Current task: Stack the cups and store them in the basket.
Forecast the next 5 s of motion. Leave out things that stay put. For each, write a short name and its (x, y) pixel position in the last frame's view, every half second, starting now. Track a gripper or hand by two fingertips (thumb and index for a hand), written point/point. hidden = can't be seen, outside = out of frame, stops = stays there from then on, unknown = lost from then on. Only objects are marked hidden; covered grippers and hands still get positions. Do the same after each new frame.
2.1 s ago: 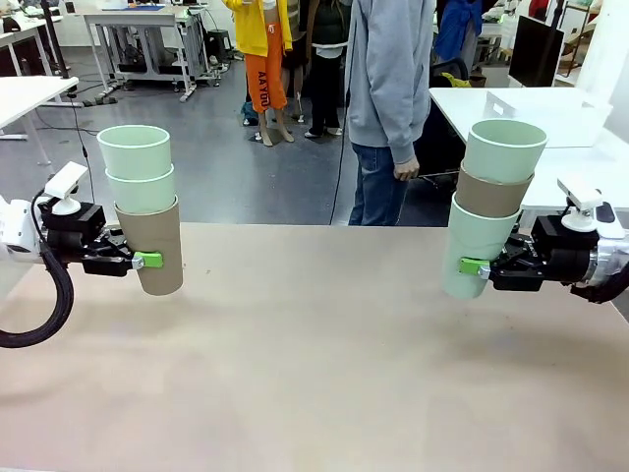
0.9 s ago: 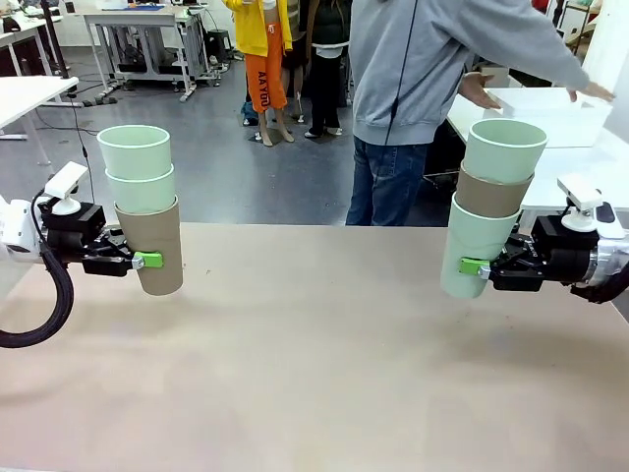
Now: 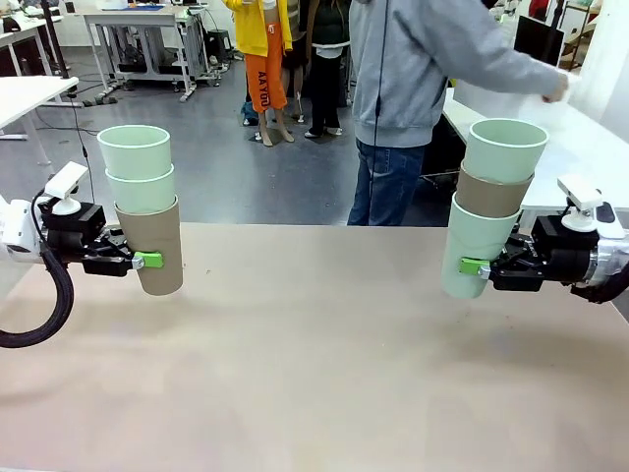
white plastic basket: (513, 95) (483, 87) (481, 88) (467, 106) (422, 136) (374, 155) (341, 188) (322, 233) (318, 252) stops
hand on the left: (567, 85)/(560, 98) (502, 76)/(502, 86) (489, 72)/(492, 83) (453, 86)/(457, 101) (364, 113)/(368, 129) (286, 122)/(286, 141) (246, 150)/(241, 168) (222, 185)/(212, 204) (217, 199)/(205, 219) (215, 202)/(203, 222) (212, 206)/(201, 225)
hand on the right: outside (469, 53)/(468, 64) (480, 55)/(480, 65) (487, 68)/(488, 80) (472, 94)/(477, 104) (446, 115)/(456, 123) (429, 150)/(438, 161) (424, 196)/(431, 211) (424, 216)/(430, 232) stops

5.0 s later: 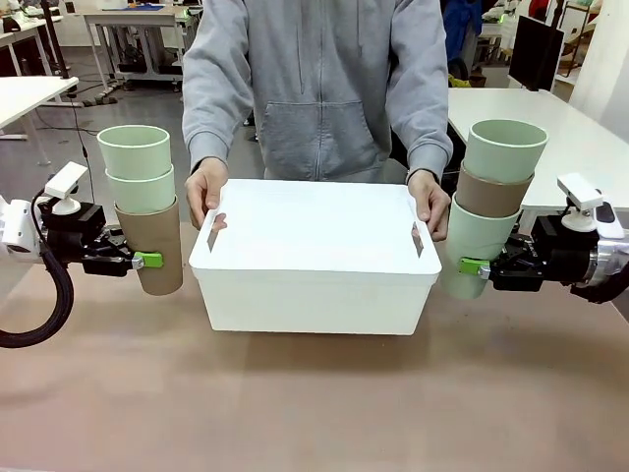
cup stack with brown bottom cup: (145, 208) (145, 208) (145, 208) (145, 207) (147, 189) (170, 147) (236, 176) (293, 207) (305, 240) (313, 256) (306, 267)
hand on the left: (212, 206)/(201, 225) (213, 207)/(202, 226) (212, 218)/(203, 235) (212, 235)/(204, 248) (210, 238)/(202, 251) (208, 237)/(201, 250) (209, 238)/(201, 251) (209, 238)/(201, 251) (207, 236)/(200, 249) (209, 235)/(201, 250) (213, 237)/(205, 251)
hand on the right: (424, 217)/(429, 233) (424, 213)/(430, 228) (420, 205)/(427, 222) (415, 193)/(422, 211) (411, 195)/(418, 214) (411, 196)/(418, 215) (411, 199)/(418, 217) stops
robot's left gripper: (164, 261)/(179, 235) (164, 261)/(179, 235) (164, 261)/(179, 235) (164, 261)/(179, 235) (161, 245)/(173, 221) (179, 201)/(188, 178) (241, 229)/(246, 203) (274, 256)/(274, 228) (282, 279)/(280, 252) (293, 296)/(290, 269) (297, 296)/(294, 266)

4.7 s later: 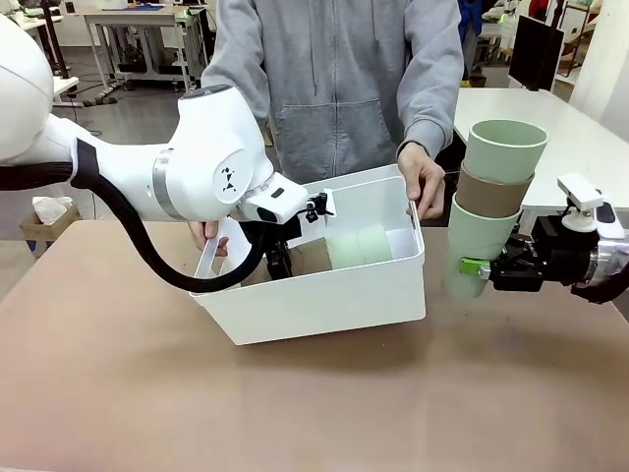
cup stack with brown bottom cup: (314, 260) (300, 272) (298, 285) (298, 290) (295, 285) (296, 275) (298, 273) (299, 273) (317, 281) (326, 284) (331, 284)
white plastic basket: (313, 256) (317, 259) (314, 257) (313, 256) (311, 252) (311, 245) (312, 244) (308, 242) (300, 239) (301, 239) (306, 239)
hand on the left: (210, 235)/(202, 250) (214, 238)/(206, 252) (211, 236)/(204, 250) (210, 234)/(202, 249) (206, 222)/(200, 238) (201, 201)/(194, 219) (201, 195)/(193, 213) (204, 176)/(195, 196) (208, 156)/(199, 177) (211, 152)/(203, 173) (216, 152)/(208, 174)
hand on the right: (414, 197)/(420, 215) (414, 204)/(421, 222) (412, 202)/(419, 220) (412, 202)/(419, 219) (417, 203)/(423, 220) (424, 201)/(430, 217) (427, 200)/(432, 217) (423, 217)/(429, 232) (417, 235)/(422, 249) (418, 238)/(423, 251) (423, 238)/(428, 250)
robot's left gripper: (294, 296)/(291, 269) (301, 294)/(297, 262) (285, 258)/(284, 228) (194, 197)/(209, 173) (92, 192)/(111, 168) stops

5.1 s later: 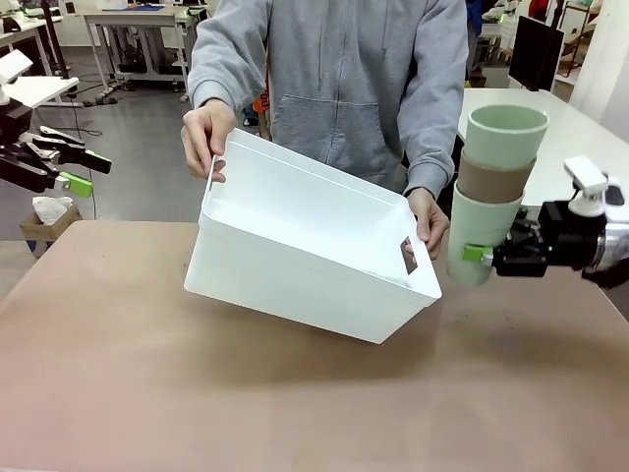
cup stack with brown bottom cup: (332, 284) (332, 284) (332, 285) (333, 287) (334, 287) (337, 287) (341, 289) (339, 296) (340, 300) (346, 294) (349, 288)
cup stack with brown middle cup: (491, 194) (447, 112) (365, 147) (322, 190) (318, 208) (319, 222) (326, 221) (324, 239) (327, 254) (333, 253) (337, 250)
white plastic basket: (308, 239) (308, 239) (308, 240) (309, 242) (310, 241) (313, 242) (316, 243) (316, 250) (317, 253) (318, 251) (320, 248)
hand on the left: (217, 152)/(209, 174) (218, 151)/(209, 173) (218, 153)/(209, 175) (217, 155)/(209, 177) (220, 154)/(211, 176) (223, 153)/(214, 175) (226, 154)/(217, 176) (224, 165)/(216, 188) (222, 173)/(214, 195) (212, 180)/(203, 200) (210, 183)/(202, 202)
hand on the right: (424, 238)/(429, 250) (425, 238)/(429, 250) (425, 240)/(429, 252) (426, 241)/(431, 253) (426, 242)/(432, 254) (429, 243)/(435, 255) (431, 244)/(437, 256) (430, 248)/(437, 261) (431, 248)/(438, 261) (436, 234)/(442, 247) (439, 223)/(445, 237)
robot's right gripper: (455, 222)/(459, 248) (435, 160)/(428, 183) (384, 179)/(371, 206) (351, 208)/(338, 237) (341, 225)/(328, 254) (346, 233)/(334, 263) (355, 232)/(342, 262) (357, 229)/(342, 263) (360, 203)/(345, 236) (413, 164)/(408, 191) (513, 156)/(523, 184)

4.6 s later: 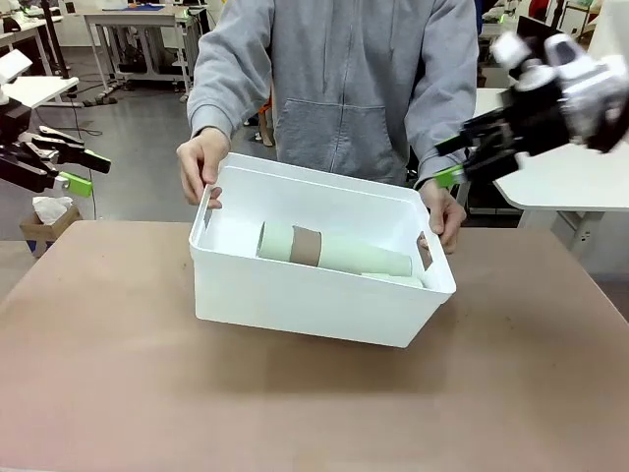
cup stack with brown bottom cup: (347, 292) (350, 287) (353, 283) (356, 278) (352, 266) (361, 239) (381, 203) (400, 168) (449, 127) (498, 100) (516, 88)
cup stack with brown middle cup: (334, 253) (338, 249) (341, 246) (345, 243) (344, 230) (352, 206) (367, 175) (381, 145) (435, 110) (496, 88) (517, 76)
white plastic basket: (318, 251) (321, 248) (323, 245) (325, 242) (324, 230) (336, 207) (356, 177) (376, 147) (431, 115) (492, 90) (516, 79)
hand on the left: (209, 181)/(200, 201) (210, 183)/(202, 203) (211, 186)/(203, 205) (211, 188)/(204, 207) (214, 174)/(207, 193) (233, 155)/(228, 174) (262, 132)/(260, 150) (291, 109)/(293, 126) (371, 92)/(375, 104) (476, 82)/(473, 91) (529, 69)/(531, 76)
hand on the right: (437, 230)/(443, 244) (439, 221)/(446, 236) (441, 212)/(448, 227) (442, 204)/(450, 219) (439, 193)/(446, 209) (439, 170)/(446, 183) (441, 138)/(449, 148) (443, 107)/(453, 113) (476, 73)/(483, 81) (506, 47)/(508, 56) (497, 39)/(499, 48)
robot's right gripper: (432, 156)/(429, 182) (525, 160)/(538, 190) (532, 167)/(548, 199) stops

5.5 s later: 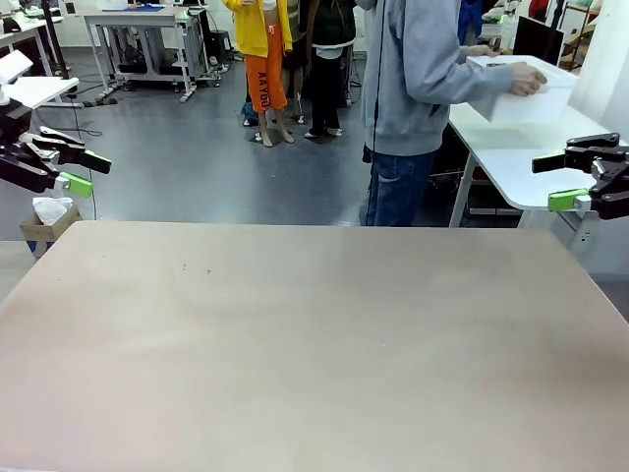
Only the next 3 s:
cup stack with brown bottom cup: (518, 98) (539, 122) (541, 128) stops
cup stack with brown middle cup: (521, 87) (538, 109) (539, 115) stops
white plastic basket: (521, 89) (539, 114) (541, 119) stops
hand on the left: (543, 77)/(544, 84) (561, 103)/(563, 111) (563, 113)/(566, 120) (488, 132)/(486, 142) (427, 172)/(422, 180) (421, 182)/(417, 190) (428, 184)/(424, 193)
hand on the right: (494, 53)/(496, 61) (501, 80)/(505, 88) (515, 84)/(514, 92) outside outside outside outside

